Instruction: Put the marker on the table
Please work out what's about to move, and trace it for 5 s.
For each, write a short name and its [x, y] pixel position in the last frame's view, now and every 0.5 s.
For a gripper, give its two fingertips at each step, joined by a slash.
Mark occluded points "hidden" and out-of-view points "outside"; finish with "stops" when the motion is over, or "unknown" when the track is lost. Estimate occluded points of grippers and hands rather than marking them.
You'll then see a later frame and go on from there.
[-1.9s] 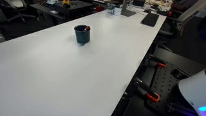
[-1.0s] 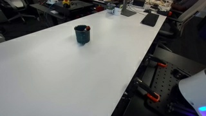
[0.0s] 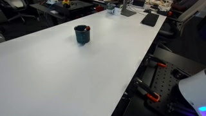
gripper: outside outside outside outside outside outside outside outside [91, 7]/[81, 3] [90, 8]/[81, 4] [89, 9]/[80, 6]

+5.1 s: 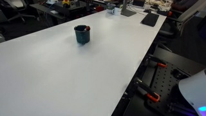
red-capped marker: [83, 33] [83, 33] [83, 33] [83, 33] [83, 33] [83, 33] [83, 33] [83, 33] [82, 33] [82, 30] [83, 20]
gripper: [88, 10]/[79, 7] [86, 17]/[77, 14] [88, 20]/[79, 17] [89, 22]/[81, 19] [90, 24]/[82, 22] [91, 26]/[83, 24] [91, 27]/[83, 25] [90, 28]/[85, 27] [88, 28]/[87, 28] [88, 28]/[87, 28] [87, 13]/[86, 13]

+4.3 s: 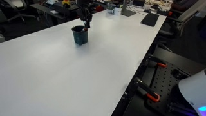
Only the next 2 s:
red-capped marker: [82, 33] [83, 24] [84, 14] [88, 12] [92, 20]
gripper: [88, 28]/[87, 28] [87, 20]/[86, 19] [89, 4]/[87, 4] [93, 4]/[91, 4] [97, 14]/[96, 14]

